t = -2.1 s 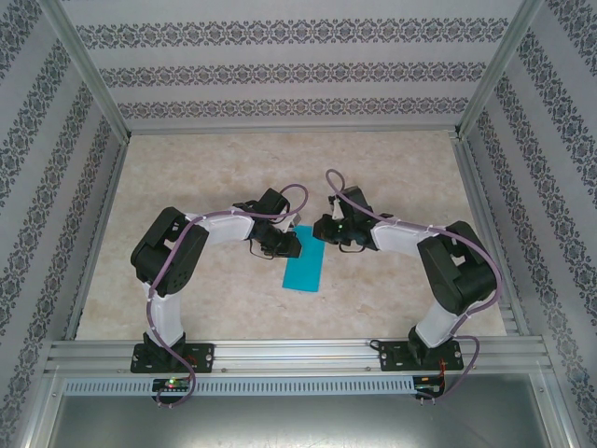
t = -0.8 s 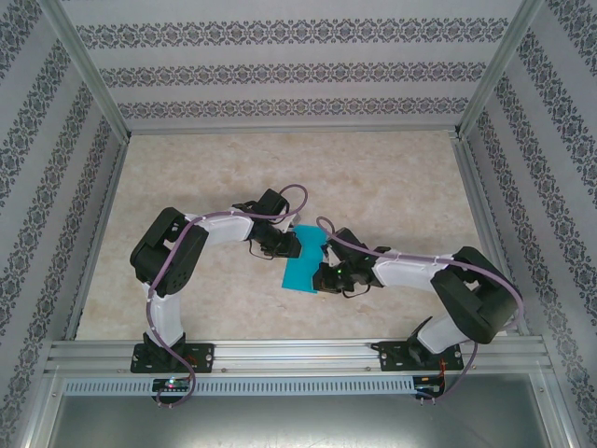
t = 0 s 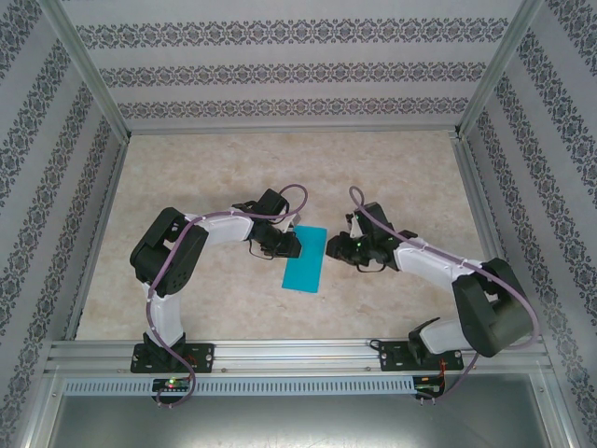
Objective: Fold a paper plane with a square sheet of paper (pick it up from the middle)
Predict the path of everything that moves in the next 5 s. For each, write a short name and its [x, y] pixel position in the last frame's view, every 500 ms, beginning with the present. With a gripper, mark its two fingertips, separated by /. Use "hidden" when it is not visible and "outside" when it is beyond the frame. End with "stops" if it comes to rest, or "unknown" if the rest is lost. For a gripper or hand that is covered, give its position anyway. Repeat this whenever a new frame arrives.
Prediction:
folded turquoise paper: [305, 259] [305, 259] [305, 259] [305, 259] [305, 259] [299, 259] [298, 252] [298, 242] [299, 232] [299, 223] [301, 216]
robot's left gripper: [293, 257]/[298, 257] [293, 257]/[298, 257] [293, 257]/[298, 257] [293, 257]/[298, 257] [293, 257]/[298, 257] [292, 257]/[298, 257] [283, 254]/[295, 255] [266, 239]/[284, 237] [265, 245]/[283, 242] [273, 238]/[288, 234] [281, 238]/[294, 233]
robot's right gripper: [327, 252]/[334, 254] [322, 237]/[332, 241] [317, 230]/[328, 234] [315, 230]/[325, 235] [311, 236]/[320, 241] [310, 238]/[313, 239] [309, 238]/[309, 238] [305, 221]/[305, 221] [308, 207]/[308, 207] [311, 197]/[311, 197] [312, 194]/[312, 194]

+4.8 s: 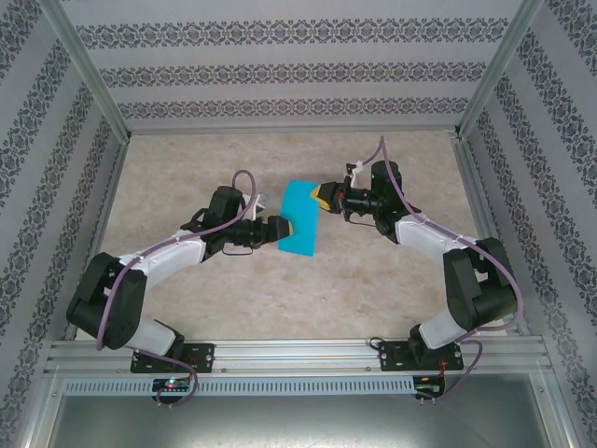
folded turquoise paper: [299, 217] [303, 214] [305, 213] [305, 210] [306, 209] [304, 214] [303, 226] [304, 235] [314, 229] [319, 229] [322, 229]
robot's left gripper: [279, 237]/[293, 232] [284, 239]/[294, 234] [288, 236]/[294, 233] [289, 239]/[294, 236] [290, 238]/[294, 236] [291, 234]/[292, 234] [296, 247]/[296, 246] [300, 258]/[300, 258] [305, 254]/[306, 254] [306, 253]/[307, 253] [311, 252]/[312, 252]
robot's right gripper: [311, 195]/[311, 195] [315, 192]/[315, 192] [317, 192]/[317, 192] [317, 189]/[317, 189] [318, 187]/[318, 187] [320, 196]/[320, 196] [317, 207]/[317, 208] [314, 215]/[316, 217] [320, 215]/[328, 220] [336, 215]/[348, 219] [334, 222]/[339, 224]

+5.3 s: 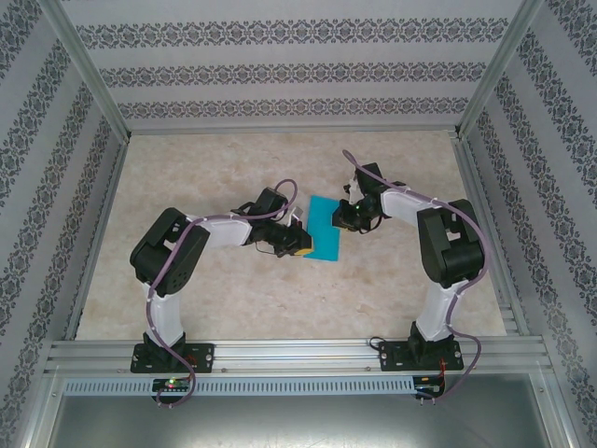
robot's left gripper: [313, 250]/[314, 249] [317, 244]/[319, 243] [323, 239]/[324, 238] [323, 241]/[325, 240] [323, 242]/[324, 241] [324, 238]/[326, 238] [329, 231]/[331, 230] stops

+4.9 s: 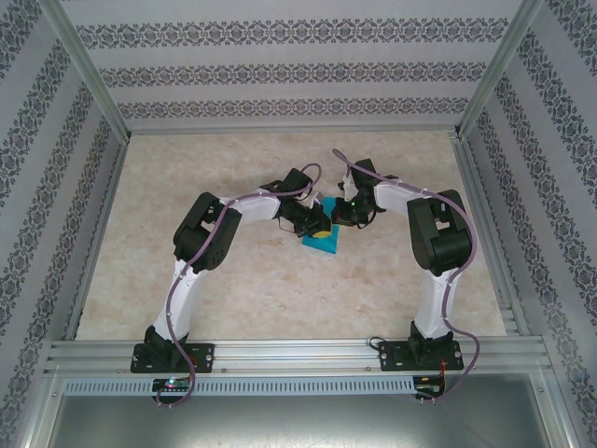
robot's right gripper: [334, 223]/[334, 223] [334, 223]/[334, 223] [335, 223]/[335, 223] [335, 223]/[335, 223] [335, 223]/[335, 223] [337, 221]/[337, 221] [345, 219]/[345, 219] [345, 231]/[345, 231] stops

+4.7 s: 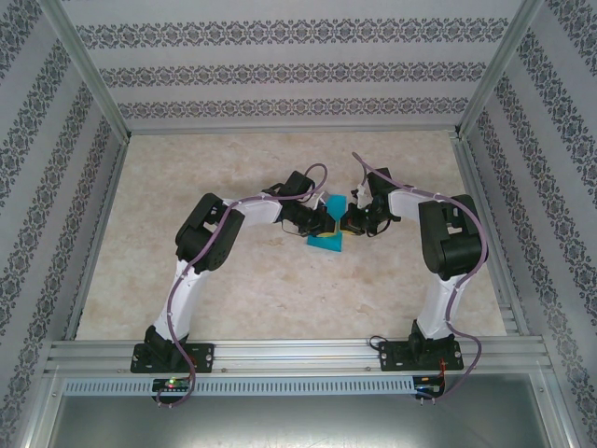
robot's left gripper: [334, 234]/[336, 233] [340, 239]/[343, 238] [339, 245]/[341, 244] [338, 249]/[340, 249] [337, 251]/[340, 251] [336, 248]/[339, 247] [331, 225]/[334, 225] [327, 228]/[330, 227] stops
robot's right gripper: [341, 230]/[341, 230] [341, 230]/[341, 230] [341, 230]/[341, 230] [341, 230]/[341, 230] [341, 230]/[341, 230] [340, 231]/[340, 231] [338, 232]/[338, 232] [338, 232]/[338, 232] [338, 231]/[338, 231] [333, 233]/[333, 234] [328, 247]/[328, 247]

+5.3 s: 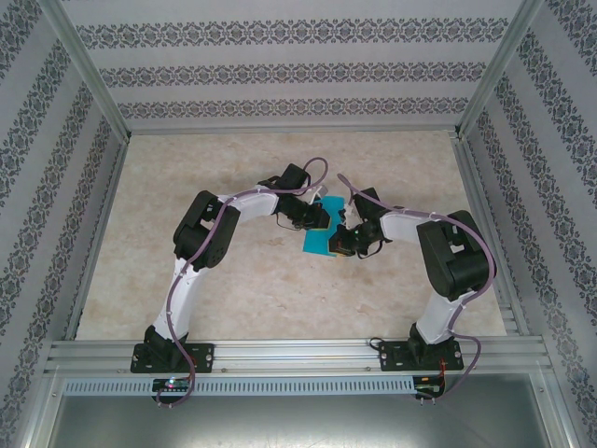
robot's left gripper: [326, 228]/[328, 228] [325, 229]/[328, 229] [325, 229]/[328, 229] [325, 230]/[328, 229] [324, 230]/[327, 229] [321, 230]/[324, 230] [306, 215]/[310, 214] [320, 228]/[325, 227] [319, 238]/[323, 238] stops
robot's right gripper: [329, 252]/[329, 252] [331, 252]/[331, 252] [335, 258]/[335, 258] [326, 242]/[326, 242] [327, 247]/[327, 247] [329, 250]/[329, 250] [330, 254]/[330, 254] [331, 255]/[331, 255] [331, 256]/[331, 256] [333, 257]/[333, 257] [342, 267]/[342, 267]

